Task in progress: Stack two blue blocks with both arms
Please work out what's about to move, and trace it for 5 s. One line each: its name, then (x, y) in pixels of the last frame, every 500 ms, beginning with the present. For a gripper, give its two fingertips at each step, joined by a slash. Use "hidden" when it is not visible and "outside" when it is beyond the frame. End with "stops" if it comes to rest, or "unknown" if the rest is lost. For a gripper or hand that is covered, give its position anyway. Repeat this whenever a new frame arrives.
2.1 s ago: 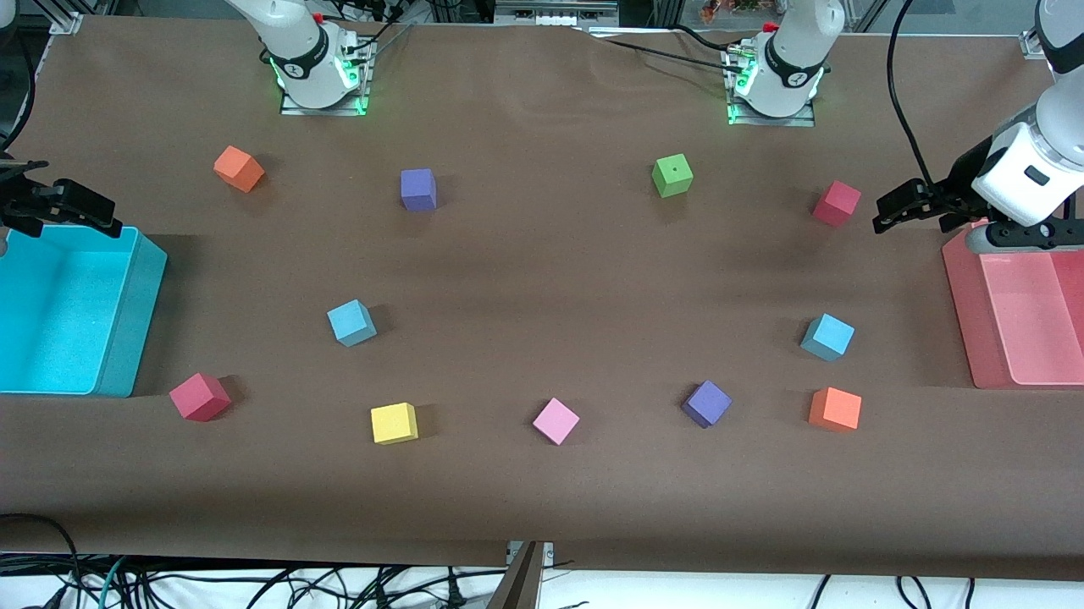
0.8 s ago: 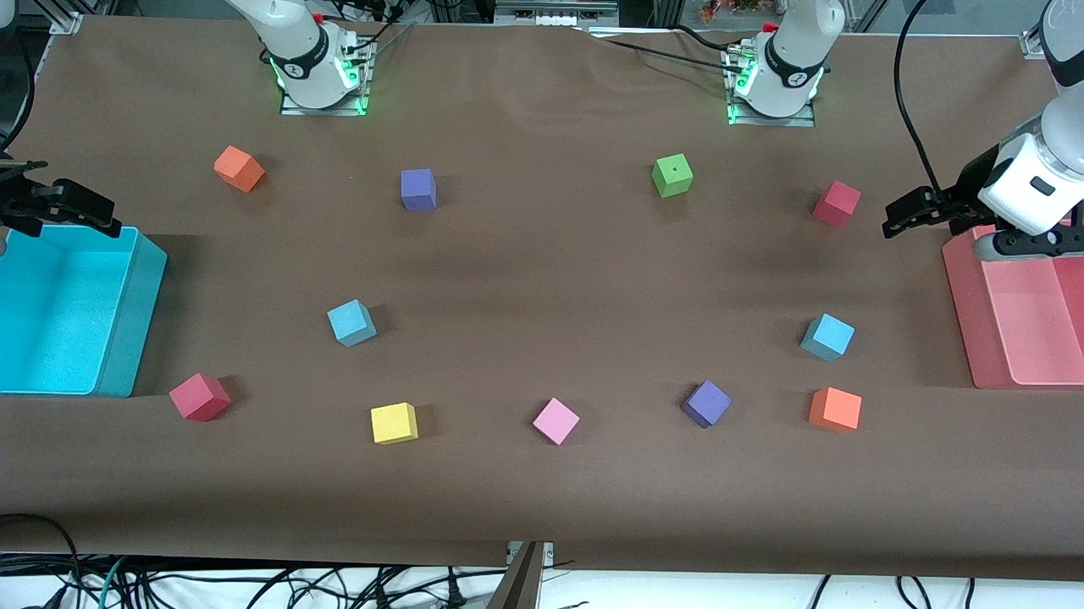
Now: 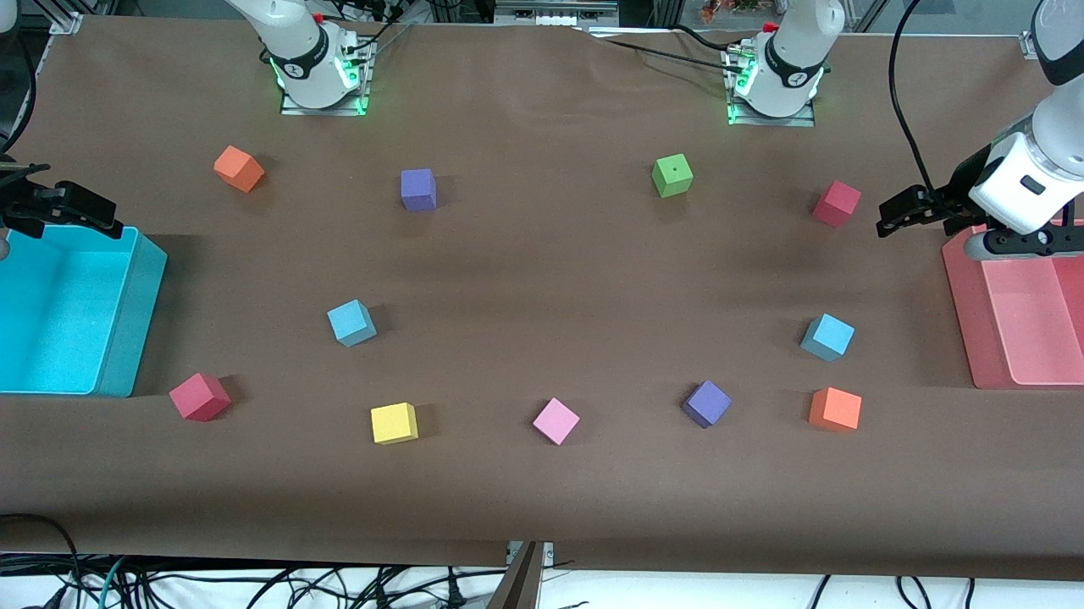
light blue block: (351, 321) (351, 321) (351, 321) (351, 321) (351, 321) (351, 321) (351, 321) (351, 322) (388, 325) (465, 313) (538, 291)
robot's right gripper: (44, 231)/(117, 233) (44, 231)/(117, 233) (48, 232)/(120, 234) (174, 269)/(236, 261) (280, 314)/(332, 298) (308, 326)/(351, 307) (318, 322)/(360, 302) (326, 323)/(363, 305) (359, 324)/(387, 313) (447, 308)/(476, 303) (522, 286)/(550, 283)

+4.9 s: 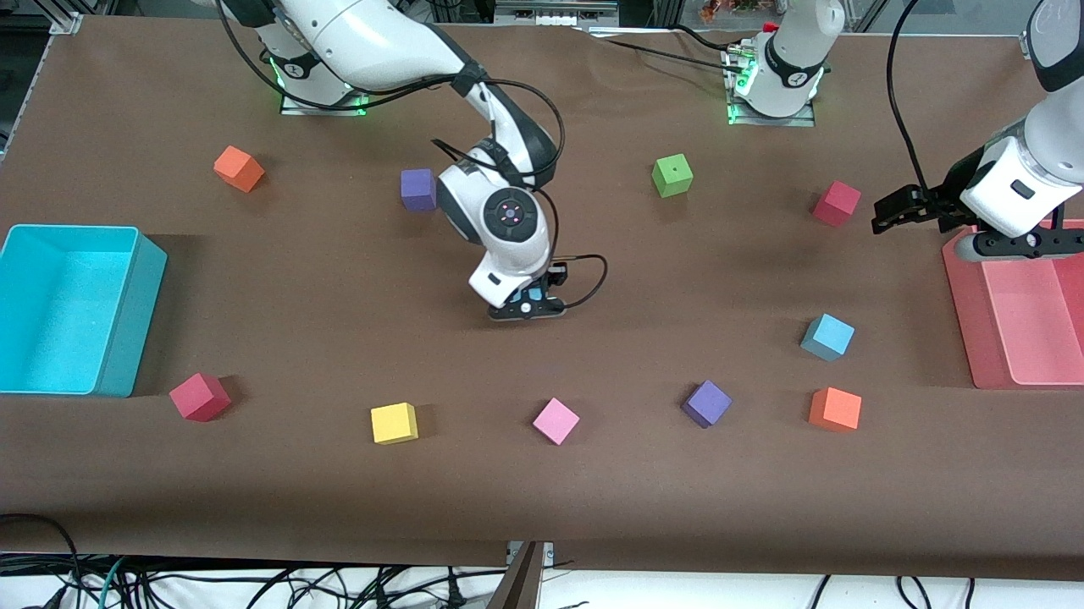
light blue block: (532, 294) (558, 282) (575, 274) stops
light blue block: (827, 337) (827, 337) (827, 337) (827, 337) (827, 337) (827, 337) (827, 337) (826, 337) (820, 333) (808, 325) hidden
robot's left gripper: (876, 227)/(937, 225) (879, 227)/(940, 225) (878, 227)/(938, 225) (865, 238)/(923, 235) (855, 275)/(909, 276) (847, 310)/(895, 326) (819, 323)/(862, 345) (808, 323)/(849, 347) (812, 331)/(838, 346) (775, 305)/(803, 320) (684, 287)/(713, 300)
robot's right gripper: (512, 289)/(540, 287) (548, 270)/(575, 267) (558, 269)/(584, 266) (543, 267)/(588, 260) (472, 315)/(510, 282) (471, 339)/(492, 296) (490, 344)/(502, 300) (511, 331)/(516, 287) (528, 321)/(529, 277) (536, 303)/(534, 260) (536, 303)/(534, 260)

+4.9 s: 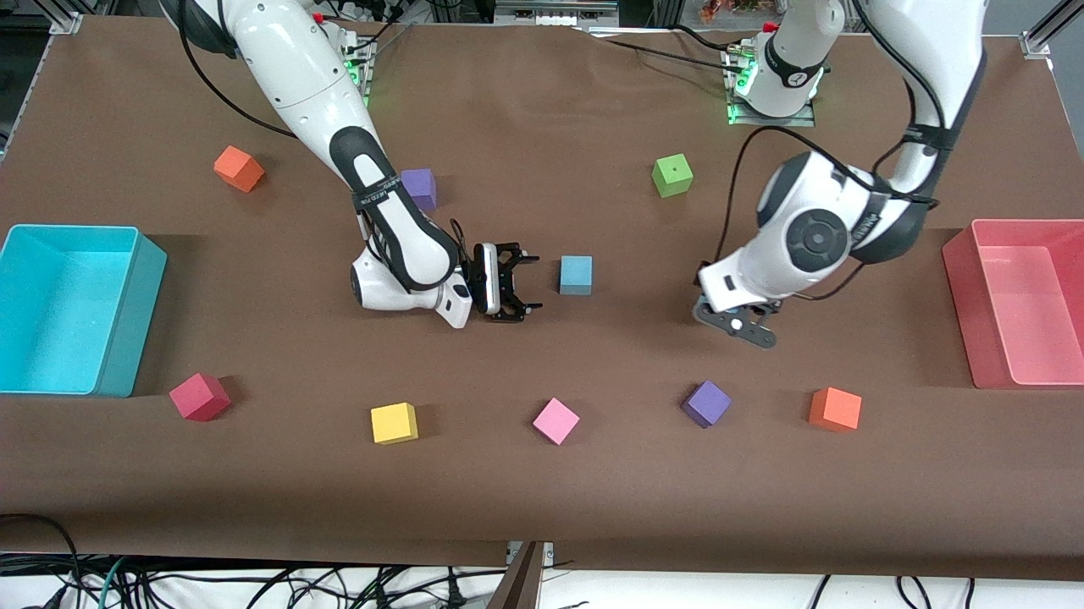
robot's left gripper: (707, 291)/(736, 304) (602, 269)/(631, 280) (565, 266)/(593, 273) (561, 264)/(589, 271) (556, 262)/(595, 270) (549, 239)/(595, 249) (609, 212)/(663, 217) (773, 210)/(836, 213) (853, 209)/(919, 214) (859, 212)/(926, 215) (862, 213)/(929, 215)
robot's right gripper: (536, 303)/(533, 260) (538, 304)/(536, 261) (544, 301)/(542, 259) (544, 301)/(542, 259) (544, 301)/(542, 259) (544, 303)/(542, 260) (545, 305)/(543, 262) (526, 329)/(525, 283) (453, 344)/(451, 293) (393, 369)/(412, 317) (336, 380)/(371, 334)

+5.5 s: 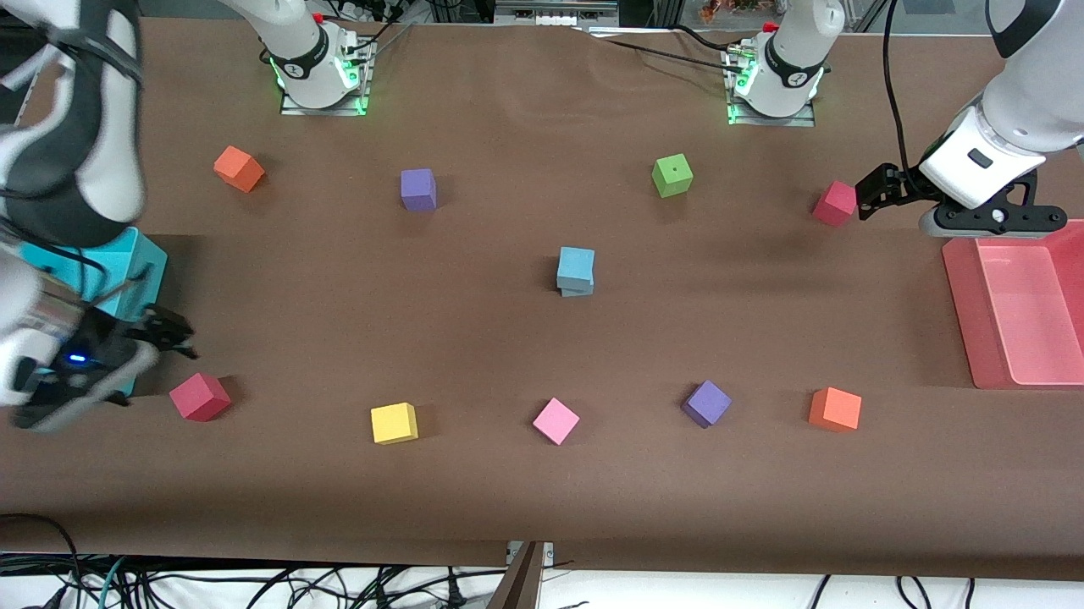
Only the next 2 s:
robot's right gripper: (129, 397)/(190, 354) (16, 307)/(90, 274) (35, 244)/(106, 227) (34, 227)/(108, 221) (44, 225)/(115, 221)

